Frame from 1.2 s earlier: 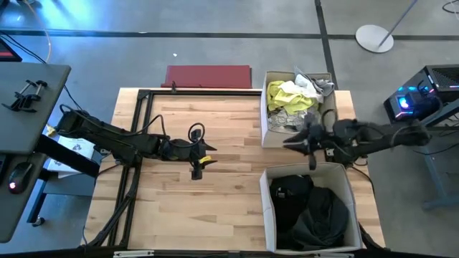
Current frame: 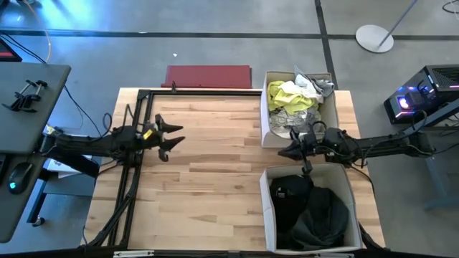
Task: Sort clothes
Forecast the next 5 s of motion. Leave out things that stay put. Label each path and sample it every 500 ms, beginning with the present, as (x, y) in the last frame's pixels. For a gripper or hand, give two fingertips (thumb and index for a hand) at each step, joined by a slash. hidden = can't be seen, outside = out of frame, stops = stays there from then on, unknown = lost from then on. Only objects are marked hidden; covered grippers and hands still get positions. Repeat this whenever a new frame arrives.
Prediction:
robot's left gripper: (184, 128)/(186, 137) (181, 129)/(183, 138) (181, 134)/(183, 142) (181, 136)/(182, 146) (181, 137)/(182, 146) (181, 137)/(182, 146) (181, 137)/(182, 146) (181, 136)/(182, 146) (181, 137)/(182, 146) (181, 137)/(182, 146) (167, 147)/(158, 152)
robot's right gripper: (278, 153)/(278, 153) (276, 143)/(276, 143) (275, 156)/(275, 156) (276, 156)/(276, 156) (280, 155)/(280, 155) (279, 148)/(279, 148) (297, 145)/(297, 145) (293, 144)/(293, 144) stops

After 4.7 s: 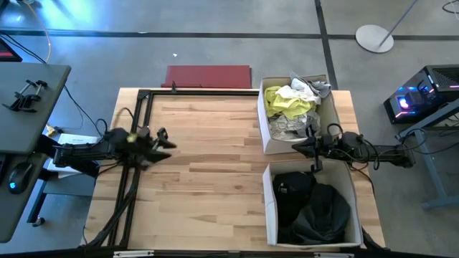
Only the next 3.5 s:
human hand: outside outside outside outside outside (31, 183)/(13, 171) (29, 177)/(18, 163) (30, 177)/(19, 163)
robot's left gripper: (179, 146)/(176, 154) (168, 147)/(160, 152) (180, 153)/(177, 158) stops

